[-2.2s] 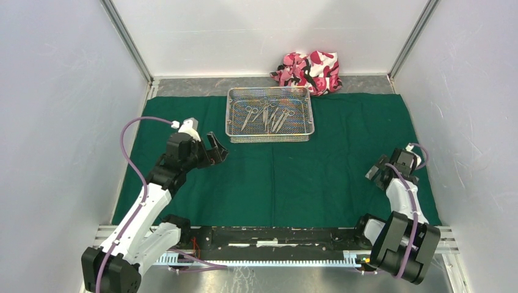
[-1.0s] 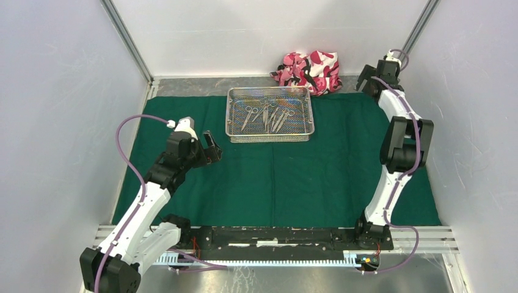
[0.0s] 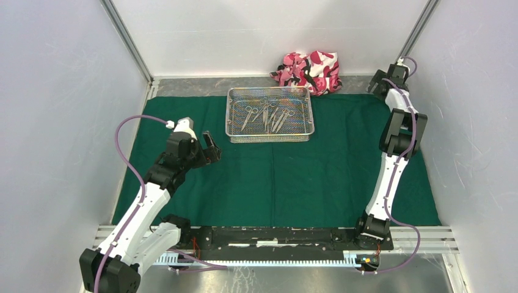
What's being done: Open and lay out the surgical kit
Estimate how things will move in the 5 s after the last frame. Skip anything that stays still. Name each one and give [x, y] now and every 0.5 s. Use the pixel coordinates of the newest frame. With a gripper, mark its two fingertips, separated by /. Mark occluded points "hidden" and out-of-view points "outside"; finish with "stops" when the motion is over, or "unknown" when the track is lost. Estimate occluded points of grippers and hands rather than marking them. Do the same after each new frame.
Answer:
robot's left gripper: [199, 156]/[219, 150] [198, 155]/[219, 150] [194, 152]/[211, 140] [174, 167]/[188, 152] [169, 164]/[184, 149] [190, 181]/[206, 167] [174, 191]/[188, 174] [183, 163]/[199, 147] [186, 149]/[207, 138] [182, 155]/[204, 148] [178, 155]/[201, 148]
robot's right gripper: [370, 90]/[386, 98] [331, 110]/[352, 113] [330, 152]/[352, 151] [336, 164]/[358, 165] [339, 163]/[361, 165] [304, 186]/[324, 179] [291, 194]/[311, 185] [278, 206]/[296, 194] [283, 165]/[305, 161] [301, 113]/[321, 114] [305, 109]/[314, 108]

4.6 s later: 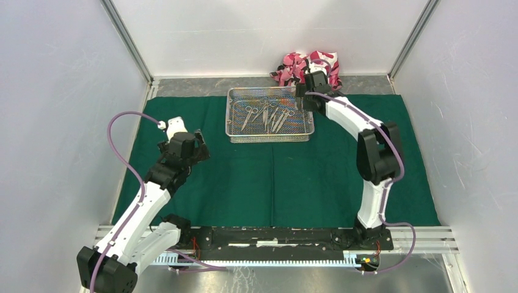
wire mesh tray: [270, 114] [270, 114] [270, 115] [272, 120] [281, 123] [314, 130] [333, 145] [330, 149] stops
slim steel forceps: [262, 112] [262, 112] [262, 112] [265, 116] [276, 118] [312, 125] [331, 140] [328, 144] stops
steel surgical scissors: [248, 117] [248, 117] [249, 118] [251, 123] [260, 125] [292, 125] [311, 136] [308, 140] stops
robot's left gripper: [179, 155]/[202, 147] [178, 155]/[201, 147] [177, 154]/[199, 146] [175, 153]/[198, 145] [175, 153]/[198, 145] [179, 152]/[201, 144] [182, 152]/[204, 145] [194, 153]/[216, 149] [208, 142]/[228, 135] [196, 128]/[212, 117] [182, 119]/[197, 108]
robot's right gripper: [300, 106]/[319, 106] [308, 108]/[312, 108] [309, 111]/[310, 111] [310, 116]/[312, 116] [319, 119]/[320, 120] [360, 136]/[361, 137] [367, 159]/[368, 160] [368, 164]/[370, 165] [362, 145]/[380, 151] [338, 142]/[357, 142] [334, 145]/[352, 144]

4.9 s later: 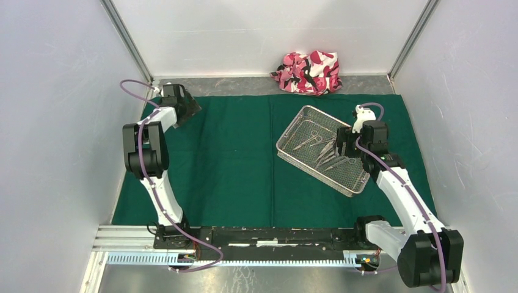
slim steel forceps: [329, 145] [329, 145] [329, 145] [329, 145] [329, 145] [329, 145] [328, 145] [326, 142] [326, 142] [328, 144] [326, 129]
robot's left gripper: [184, 121]/[199, 110] [173, 97]/[188, 86] [165, 100]/[179, 88] [189, 91]/[204, 80] [235, 112]/[255, 109] [231, 106]/[251, 104] [231, 106]/[251, 104] [231, 105]/[251, 103] [229, 106]/[250, 104] [232, 106]/[251, 105] [255, 111]/[268, 112]
robot's right gripper: [334, 145]/[353, 144] [333, 145]/[351, 144] [333, 146]/[351, 144] [327, 142]/[345, 142] [320, 127]/[332, 136] [322, 136]/[330, 145] [324, 140]/[327, 145] [325, 141]/[326, 143] [326, 142]/[326, 142] [332, 158]/[332, 158] [321, 134]/[321, 134]

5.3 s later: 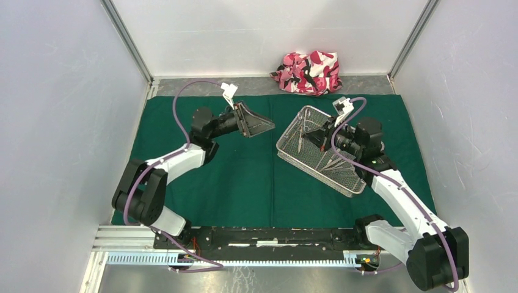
slim steel forceps: [306, 124] [296, 125] [293, 127] [289, 128] [284, 129] [253, 122] [224, 113] [213, 108] [210, 110] stops
robot's left gripper: [273, 122]/[275, 125] [293, 131]/[289, 138] [296, 133]/[295, 137] [296, 133]/[296, 134] [289, 135]/[290, 137] [248, 138]/[251, 139] [218, 112]/[219, 110] [210, 110]/[210, 108] [207, 111]/[207, 109] [203, 115]/[204, 102] [191, 102]/[200, 83]
robot's right gripper: [303, 134]/[303, 134] [296, 136]/[296, 136] [293, 139]/[293, 139] [291, 141]/[291, 141] [296, 146]/[303, 138] [322, 147]/[338, 137] [320, 150]/[336, 140] [325, 150]/[342, 140] [326, 149]/[343, 139] [324, 149]/[341, 140] [318, 141]/[337, 138]

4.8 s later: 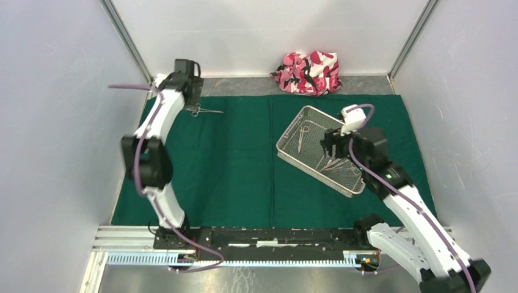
steel surgical scissors: [302, 137] [302, 137] [302, 137] [303, 138] [306, 142] [310, 145] [314, 144] [314, 146] [316, 147] [318, 147] [317, 136]
robot's left gripper: [196, 105]/[200, 87] [214, 112]/[230, 105] [224, 113]/[243, 112] [222, 112]/[241, 112] [220, 112]/[239, 111] [221, 111]/[239, 110] [238, 117]/[253, 116] [235, 115]/[250, 114] [234, 115]/[248, 114] [232, 115]/[247, 114] [243, 120]/[255, 119]
robot's right gripper: [321, 140]/[339, 134] [325, 143]/[339, 147] [297, 138]/[309, 139] [300, 140]/[305, 141] [303, 140]/[303, 140] [313, 144]/[313, 144] [310, 138]/[325, 143] [307, 136]/[318, 143] [313, 145]/[318, 150] [317, 150]/[317, 150] [318, 136]/[318, 136]

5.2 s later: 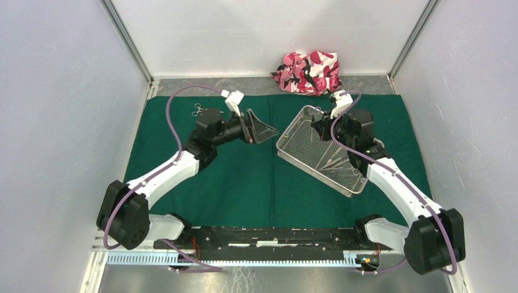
steel surgical scissors: [314, 126] [304, 128] [296, 129] [286, 125] [283, 121] [277, 118] [250, 118] [194, 115] [201, 118] [203, 122] [204, 124]
robot's left gripper: [268, 129]/[278, 131] [296, 118]/[308, 120] [300, 118]/[300, 118] [287, 115]/[287, 115] [280, 113]/[290, 110] [279, 125]/[286, 122] [270, 117]/[270, 117] [196, 114]/[196, 114] [204, 117]/[204, 117] [205, 123]/[205, 123] [204, 126]/[204, 120]
robot's right gripper: [312, 123]/[312, 123] [301, 126]/[301, 126] [294, 135]/[304, 128] [293, 148]/[297, 142] [291, 142]/[291, 142] [287, 139]/[287, 139] [283, 139]/[291, 133] [299, 137]/[311, 131] [310, 136]/[323, 131] stops

